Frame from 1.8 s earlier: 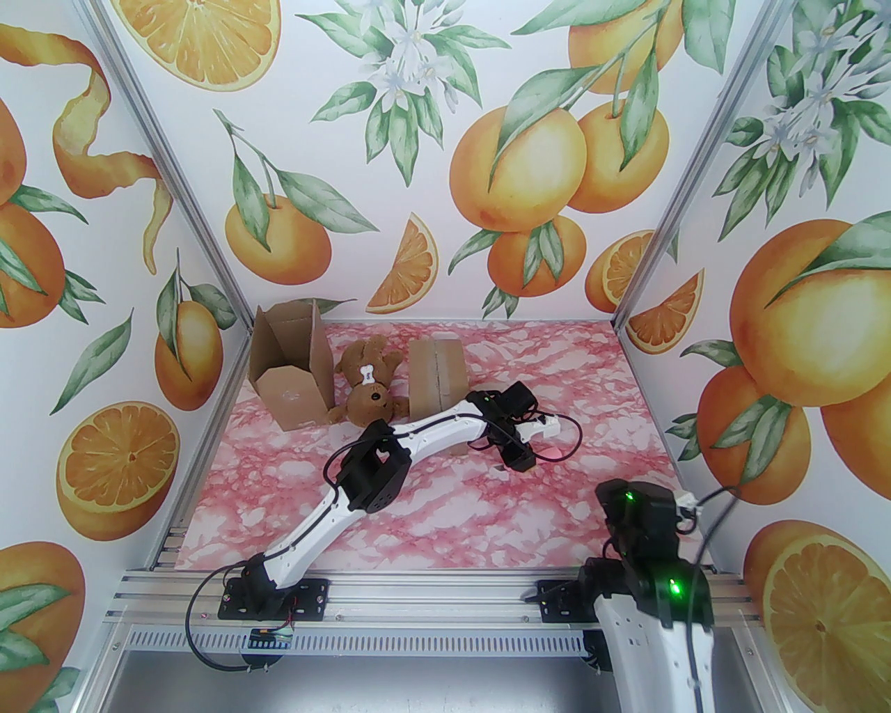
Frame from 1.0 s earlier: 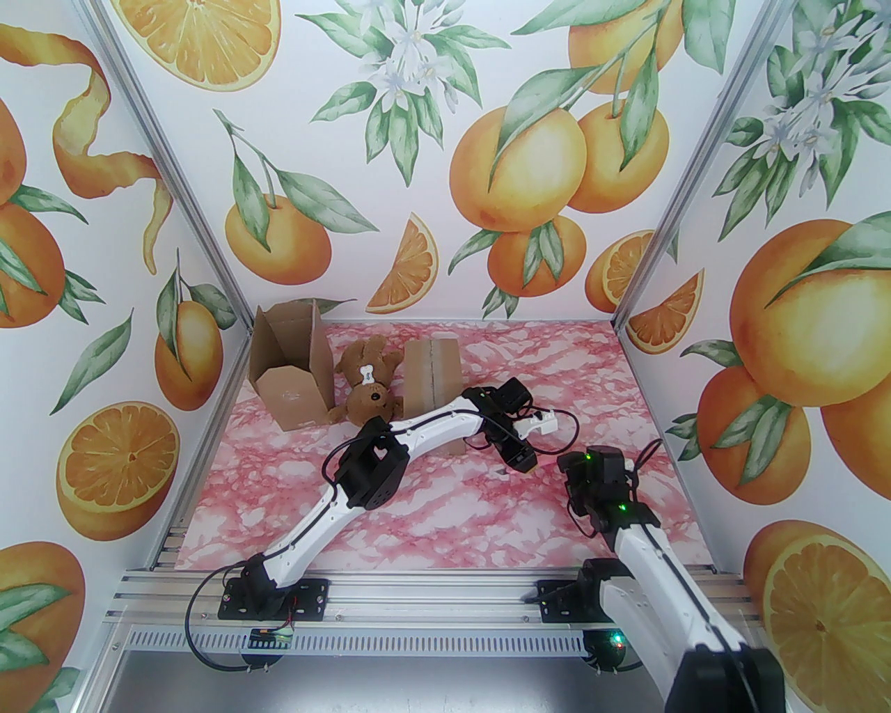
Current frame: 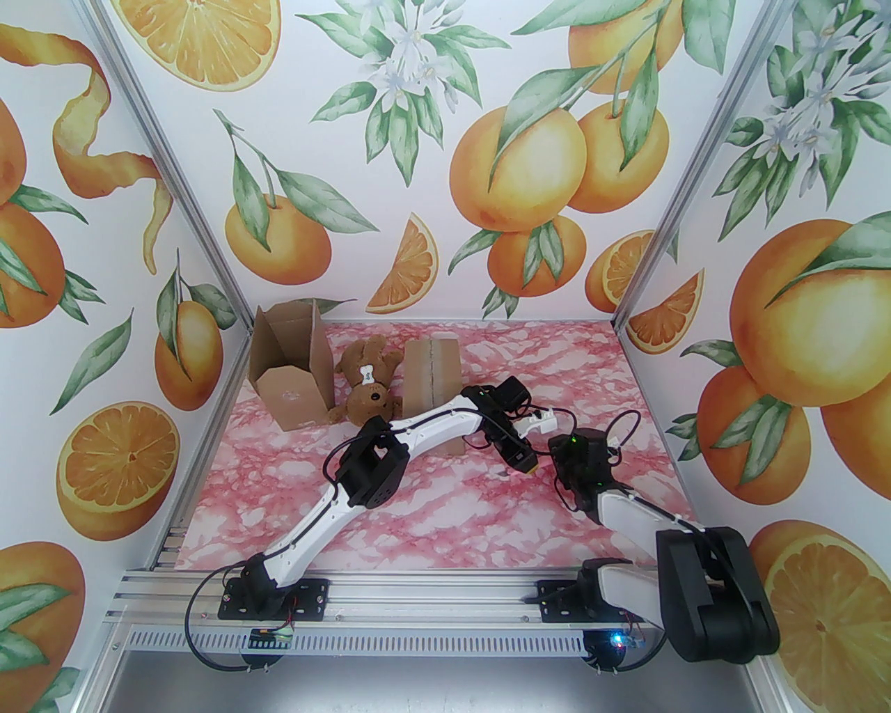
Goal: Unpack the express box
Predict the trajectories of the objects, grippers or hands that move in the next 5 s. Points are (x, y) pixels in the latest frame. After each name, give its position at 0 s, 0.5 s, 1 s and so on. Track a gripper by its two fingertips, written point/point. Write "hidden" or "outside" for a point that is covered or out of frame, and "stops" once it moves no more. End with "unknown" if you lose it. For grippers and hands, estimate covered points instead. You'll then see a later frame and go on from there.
pink utility knife: (540, 469) (542, 469) (548, 464) (555, 461) (569, 445) (575, 440) (577, 441) (577, 441) (563, 426) (545, 394) (540, 378)
left gripper: (533, 472)/(526, 464) (539, 471)/(529, 457) (547, 447)/(537, 423) (547, 434)/(538, 409) (550, 459)/(546, 421) (559, 461)/(558, 421) (565, 462)/(563, 423) (566, 456)/(565, 431) (548, 437)/(547, 426) (527, 405)/(524, 393) (522, 386)/(520, 375)
right gripper: (557, 472)/(553, 455) (558, 469)/(555, 461) (571, 461)/(568, 453) (578, 457)/(575, 449) (589, 444)/(587, 436) (594, 443)/(592, 435) (597, 444)/(595, 435) (599, 447)/(598, 432) (595, 433)/(595, 412) (577, 424)/(580, 402) (557, 416)/(562, 392)

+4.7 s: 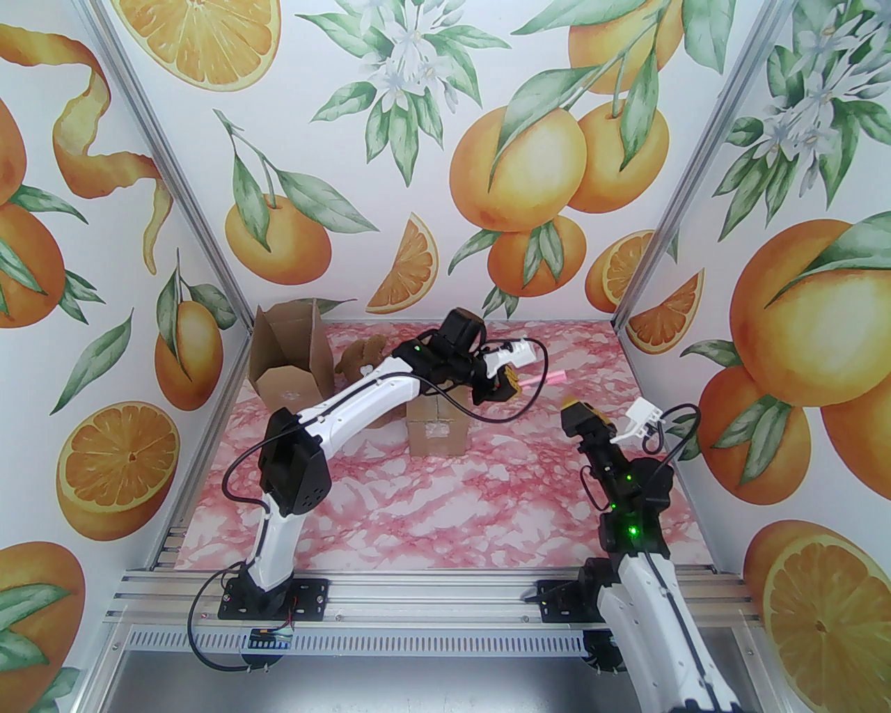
taped cardboard box: (437, 397) (437, 397) (437, 397) (437, 397) (437, 397) (437, 397) (437, 397) (447, 407) (463, 421) (470, 430) (471, 430)
left gripper: (519, 389)/(517, 376) (525, 385)/(522, 374) (530, 382)/(527, 371) (531, 382)/(528, 370) (499, 380)/(493, 352) (437, 354)/(433, 343) (426, 375)/(423, 368) (434, 394)/(432, 387) (440, 387)/(437, 379) (434, 354)/(430, 346) (434, 369)/(430, 359)
right gripper: (567, 425)/(571, 402) (551, 411)/(556, 384) (535, 397)/(542, 367) (533, 385)/(537, 360) (536, 376)/(537, 359) (509, 366)/(512, 351) (477, 362)/(479, 351) (478, 369)/(481, 358) (488, 360)/(492, 349) (494, 340)/(498, 330) (450, 343)/(455, 334)

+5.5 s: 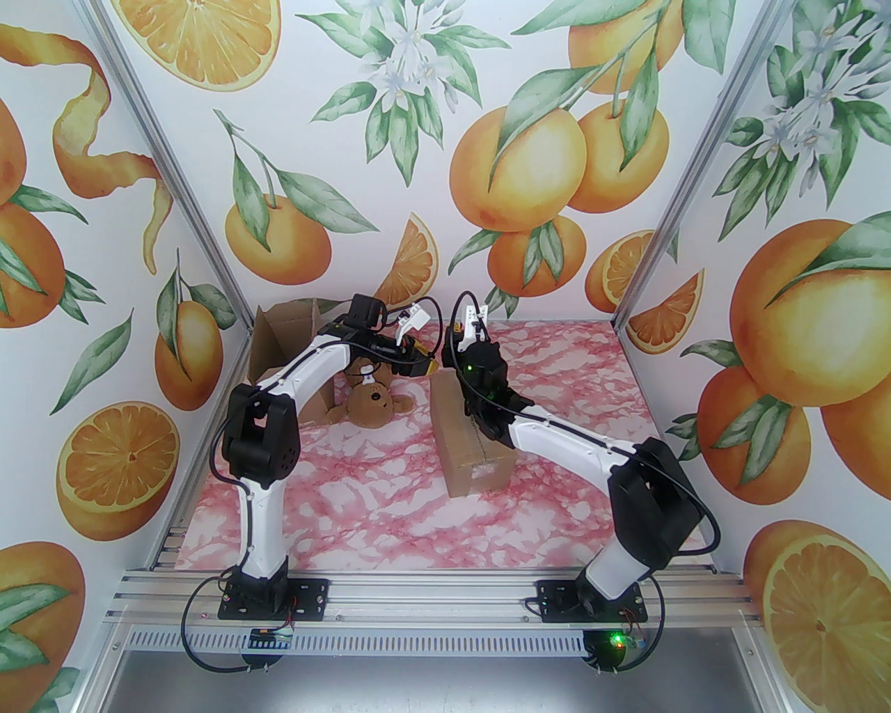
left gripper: (437, 369)/(433, 361) (441, 375)/(439, 368) (445, 382)/(444, 375) stops
right gripper: (451, 343)/(457, 334) (455, 345)/(460, 336) (458, 347)/(464, 338) (458, 349)/(464, 341) (460, 351)/(465, 342) (461, 352)/(467, 343) (462, 352)/(468, 344) (459, 352)/(465, 343) (454, 352)/(460, 344) (451, 355)/(457, 348) (451, 361)/(457, 354)

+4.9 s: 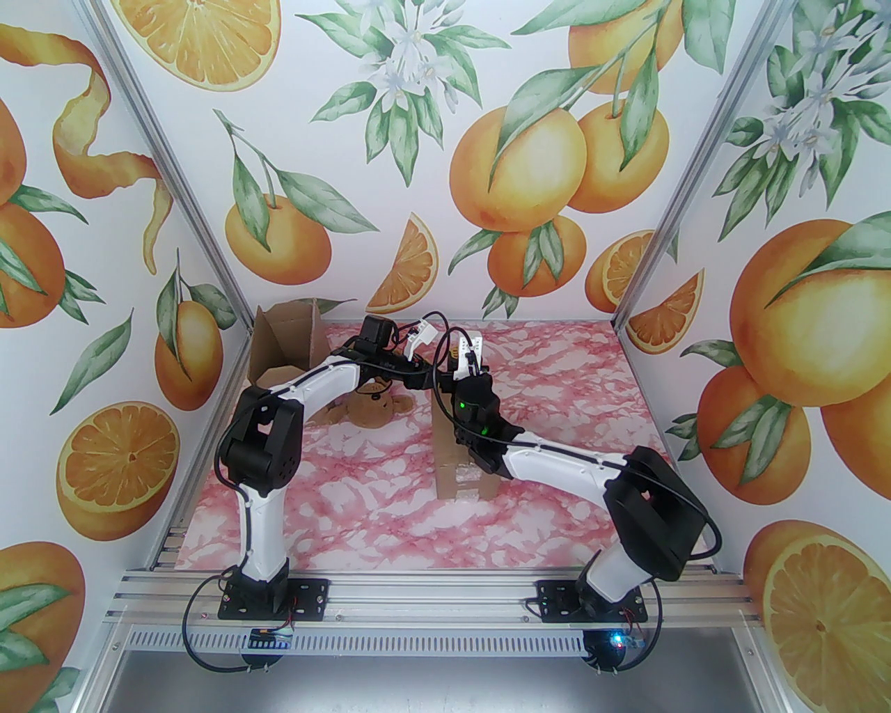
right gripper: (451, 359)/(457, 352) (452, 368)/(458, 361) (455, 373)/(461, 366) (459, 378)/(465, 371) (461, 384)/(466, 377) (461, 392)/(466, 385) (462, 400)/(468, 393) (467, 408)/(472, 401) (468, 416)/(473, 409) (468, 426)/(473, 419) (471, 438)/(477, 431)

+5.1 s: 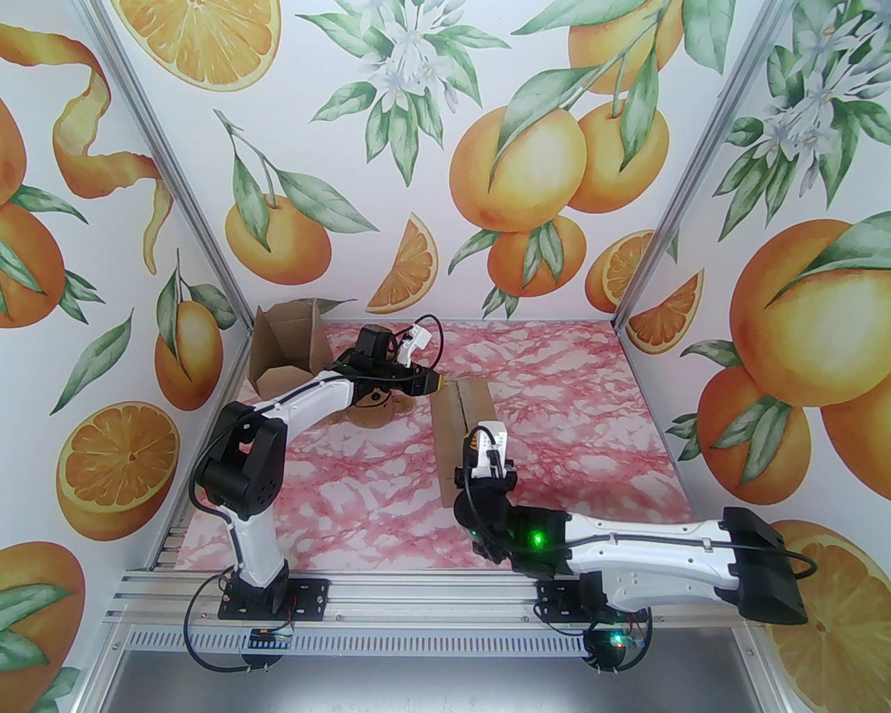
taped cardboard box: (468, 441) (468, 438) (467, 432) (466, 427) (466, 421) (468, 419) (469, 419) (463, 418) (453, 415) stops
left gripper: (444, 384)/(443, 377) (441, 384)/(440, 377) (437, 380)/(436, 373) (433, 376)/(432, 369) (429, 373)/(428, 366) (425, 373)/(424, 366) (434, 374)/(433, 367) (436, 381)/(434, 374) (419, 391)/(415, 377) (416, 384)/(404, 355) (444, 436)/(454, 374)
right gripper: (472, 440)/(477, 433) (473, 448)/(479, 441) (477, 452)/(482, 445) (491, 453)/(496, 446) (506, 453)/(512, 446) (530, 446)/(535, 439) (531, 442)/(536, 435) (515, 430)/(520, 423) (516, 406)/(521, 399) (532, 403)/(537, 394) (532, 398)/(539, 387)

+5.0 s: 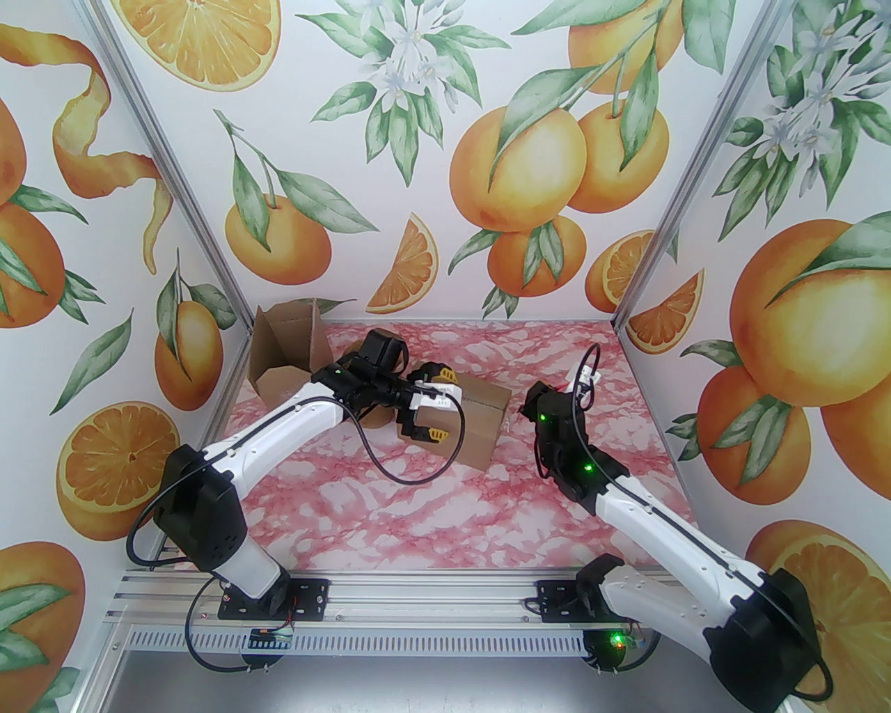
left gripper: (444, 436)/(454, 375) (455, 444)/(475, 386) (458, 442)/(476, 386) (460, 441)/(476, 385) stops

